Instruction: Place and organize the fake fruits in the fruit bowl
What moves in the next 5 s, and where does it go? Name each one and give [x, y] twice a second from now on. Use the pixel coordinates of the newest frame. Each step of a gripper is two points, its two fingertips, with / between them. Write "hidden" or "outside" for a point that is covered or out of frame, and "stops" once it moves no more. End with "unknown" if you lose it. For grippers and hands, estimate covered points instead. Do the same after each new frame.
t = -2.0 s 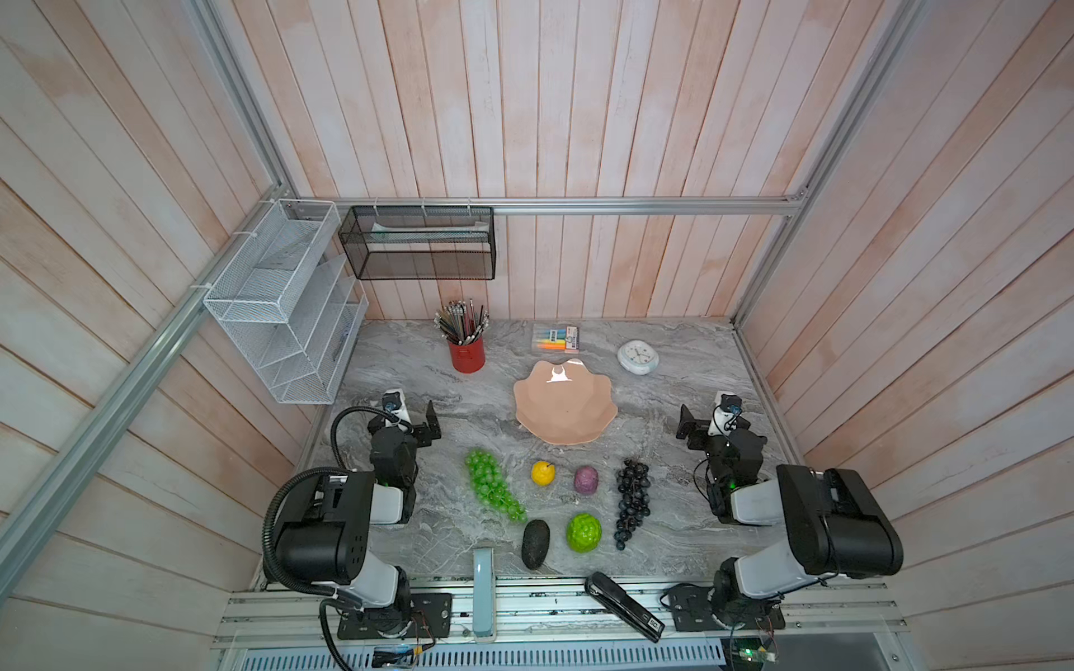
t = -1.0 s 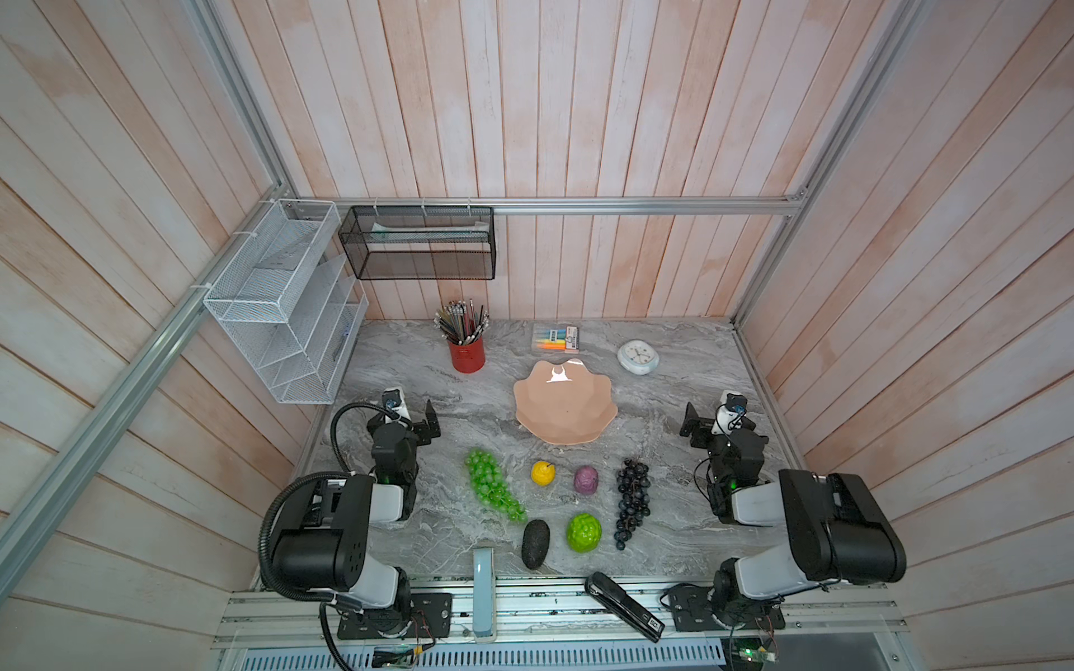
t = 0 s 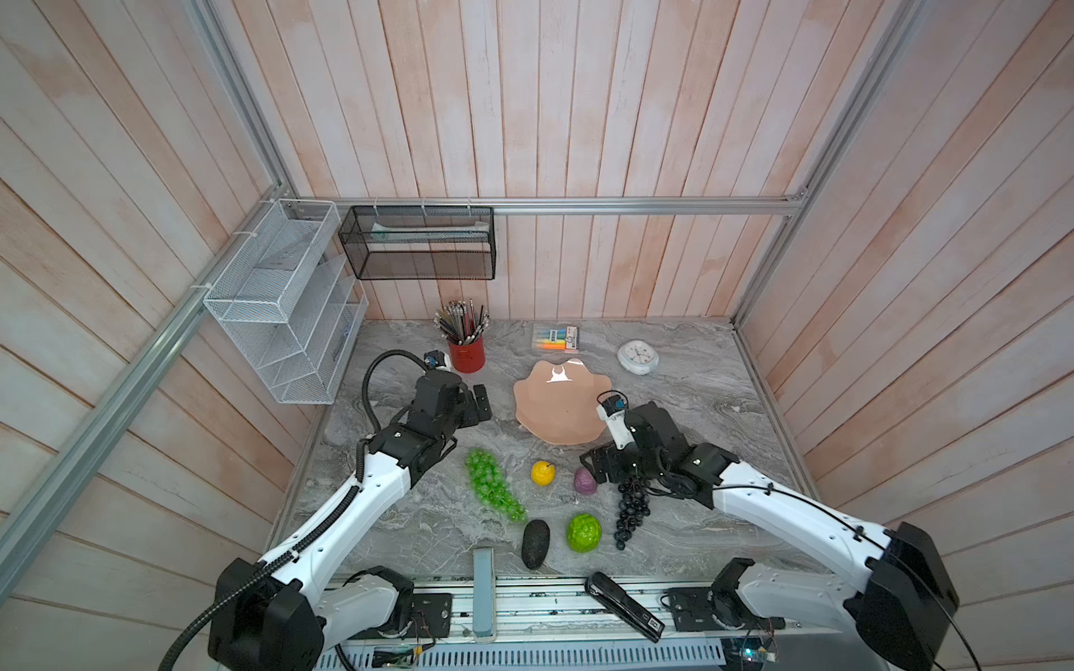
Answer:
purple round fruit: [586, 480] [586, 480] [586, 480] [586, 478] hidden hidden hidden [567, 393] stops
robot's left gripper: [442, 400]/[484, 391] [441, 397]/[482, 386] [440, 397]/[481, 387] [438, 396]/[480, 385] [438, 396]/[480, 384] [437, 399]/[479, 389] [438, 400]/[480, 389] [436, 399]/[479, 388] [460, 407]/[500, 400] [518, 456]/[556, 462] [529, 465]/[560, 472]
robot's right gripper: [582, 457]/[612, 445] [574, 480]/[601, 466] [573, 480]/[593, 469] [575, 462]/[592, 453] [567, 384]/[584, 378] [559, 394]/[575, 387] [554, 390]/[569, 383] [547, 391]/[571, 379] [551, 375]/[577, 362] [589, 400]/[619, 390] [604, 405]/[633, 398]

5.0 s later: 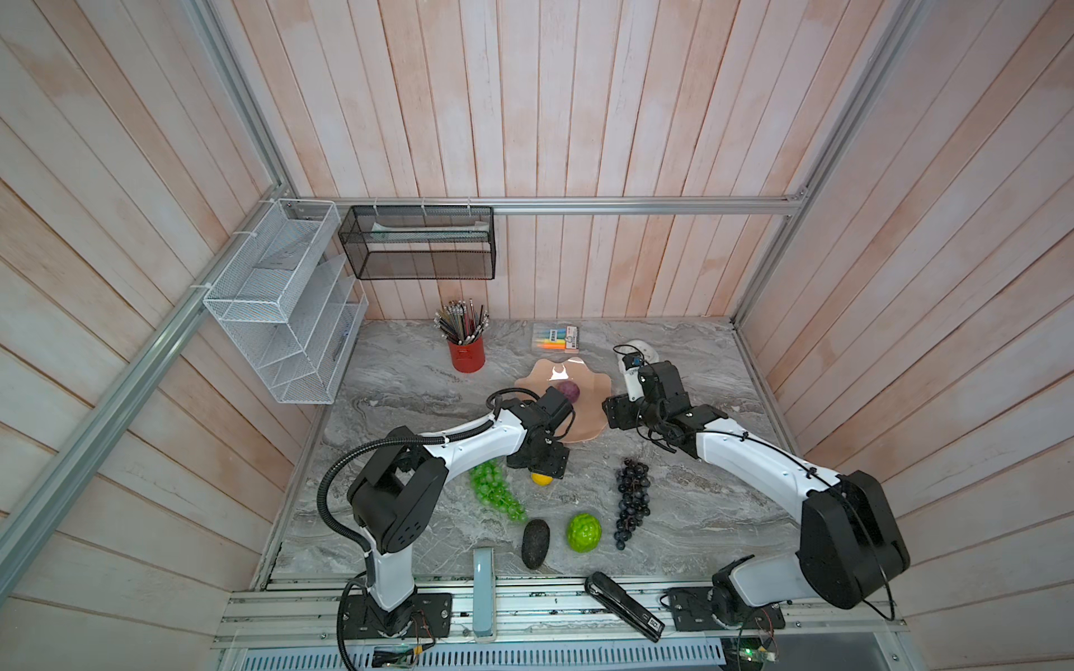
yellow lemon: [542, 473] [542, 473] [537, 470] [542, 419] [546, 390] [547, 393] [548, 398] stops
robot's left gripper: [529, 465]/[560, 472] [532, 469]/[554, 474] [531, 468]/[549, 471] [539, 396]/[557, 396] [539, 389]/[556, 388] [541, 392]/[557, 391] [539, 395]/[561, 393] [537, 388]/[561, 386] [518, 408]/[545, 407] [507, 438]/[534, 435] [507, 437]/[533, 434]
robot's right gripper: [604, 405]/[633, 398] [604, 404]/[634, 397] [604, 404]/[633, 398] [604, 398]/[633, 393] [606, 398]/[635, 391] [608, 404]/[636, 397] [608, 405]/[637, 397] [608, 403]/[637, 395] [602, 427]/[630, 420] [569, 523]/[600, 512] [571, 539]/[605, 528]

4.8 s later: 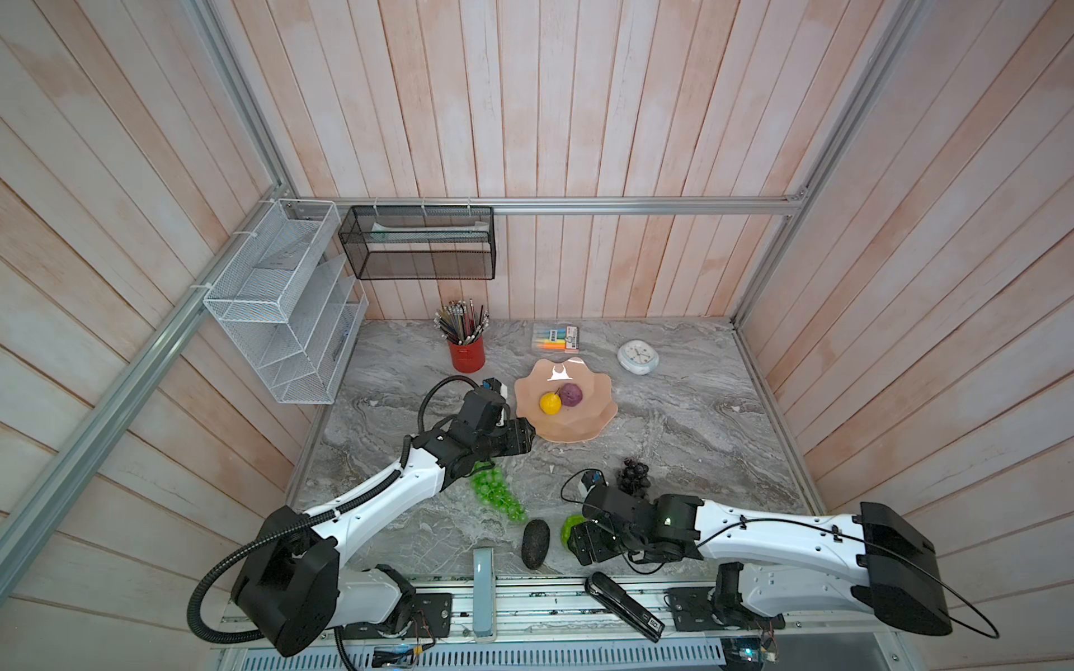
bumpy green round fruit: [579, 532] [585, 504] [591, 477] [601, 440] [589, 428] [578, 419] [574, 417] stops
robot's left gripper: [507, 435]/[534, 432] [507, 437]/[533, 434] [505, 437]/[532, 434] [494, 436]/[521, 431] [487, 441]/[514, 435] [484, 445]/[512, 439] [480, 449]/[512, 442] [485, 463]/[517, 458] [518, 514]/[550, 517] [523, 542]/[553, 547] [531, 542]/[554, 545]
robot's right gripper: [570, 544]/[603, 532] [568, 530]/[600, 519] [569, 524]/[596, 514] [585, 440]/[612, 435] [568, 417]/[593, 410] [560, 421]/[583, 413] [556, 417]/[581, 408] [556, 403]/[584, 390] [569, 404]/[596, 395] [574, 405]/[600, 397] [578, 407]/[604, 399]

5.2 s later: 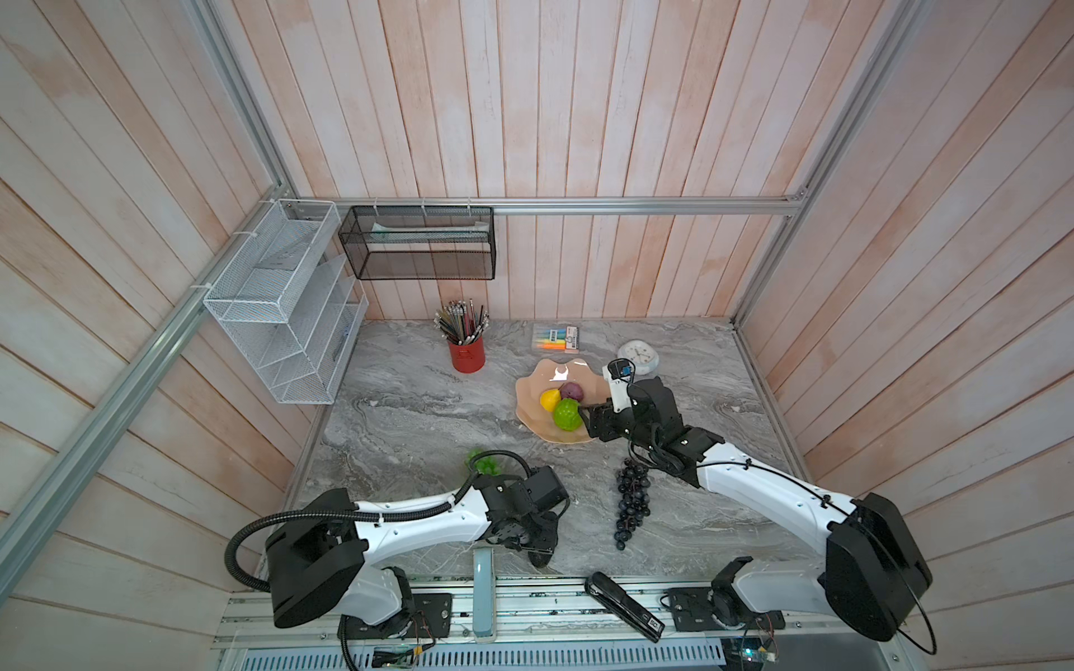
dark avocado: [540, 544] [534, 485] [534, 426] [539, 411] [545, 408] stops
robot's left gripper: [532, 540]/[555, 543] [528, 495]/[550, 494] [526, 427]/[545, 423] [533, 414]/[551, 410] [540, 411]/[557, 407] [537, 405]/[559, 400] [526, 414]/[550, 408] stops
robot's right gripper: [579, 408]/[606, 401] [580, 408]/[606, 402] [580, 409]/[606, 402] [582, 412]/[608, 405] [587, 416]/[612, 410] [601, 416]/[630, 409] [625, 442]/[650, 437] [621, 455]/[643, 448] stops

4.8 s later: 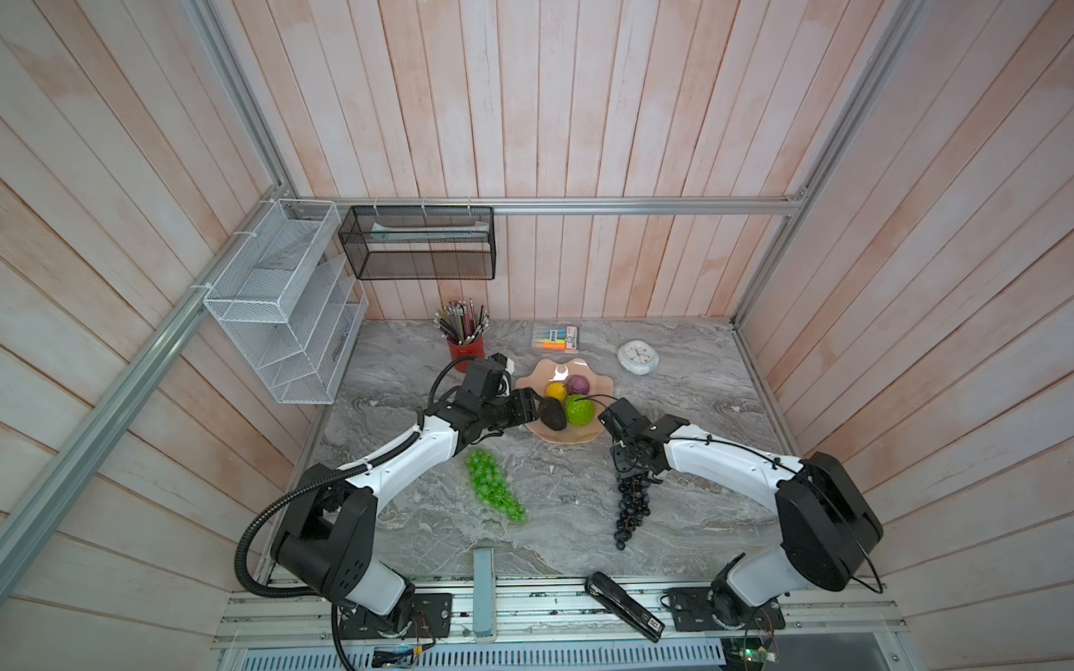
black grape bunch: [633, 502] [633, 502] [633, 502] [633, 502] [634, 500] [629, 468] [619, 409] [574, 393] [559, 406] [570, 410] [580, 414]
robot's right gripper: [625, 461]/[645, 454] [630, 457]/[648, 450] [634, 457]/[649, 452] [639, 459]/[646, 458] [640, 455]/[641, 455] [638, 442]/[639, 442] [630, 379]/[631, 379] [583, 372]/[584, 371] [565, 380]/[566, 380] [585, 389]/[586, 389] [604, 389]/[605, 389]

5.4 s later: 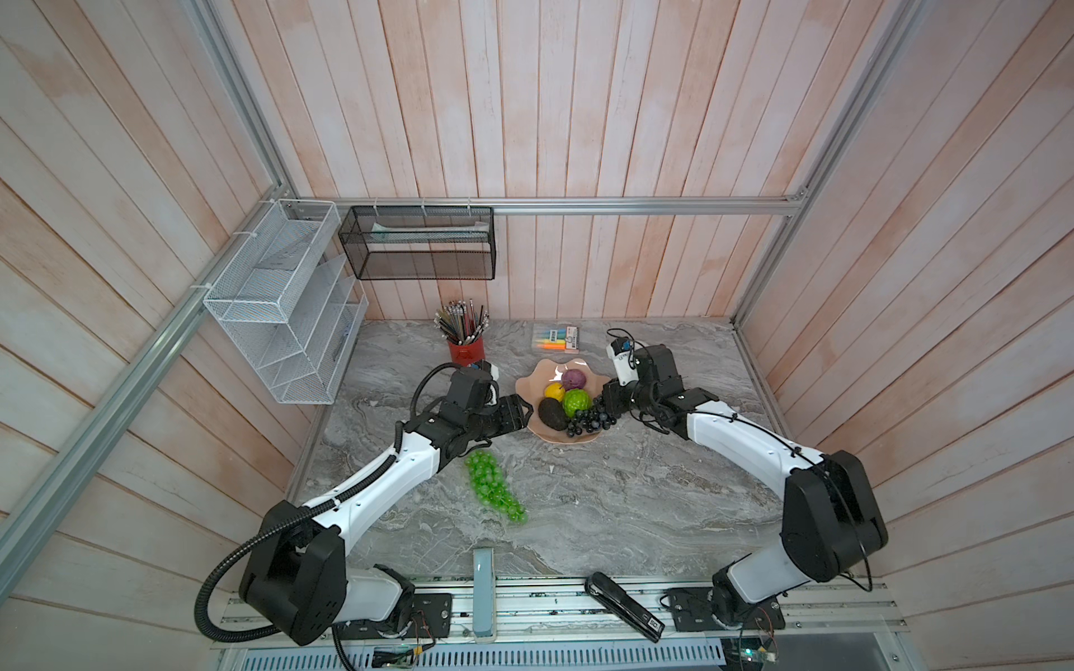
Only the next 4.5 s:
robot's left gripper: [509, 417]/[532, 409] [511, 420]/[534, 413] [515, 424]/[538, 417] [504, 432]/[527, 424] [477, 446]/[504, 436] [454, 471]/[477, 459] [455, 484]/[470, 472] [462, 477]/[470, 470] [462, 485]/[470, 477] [465, 479]/[466, 479]
robot's right gripper: [603, 387]/[605, 387] [593, 381]/[594, 380] [592, 381]/[592, 381] [587, 381]/[601, 376] [586, 363]/[612, 352] [568, 400]/[591, 387] [561, 411]/[580, 401] [561, 416]/[578, 406] stops

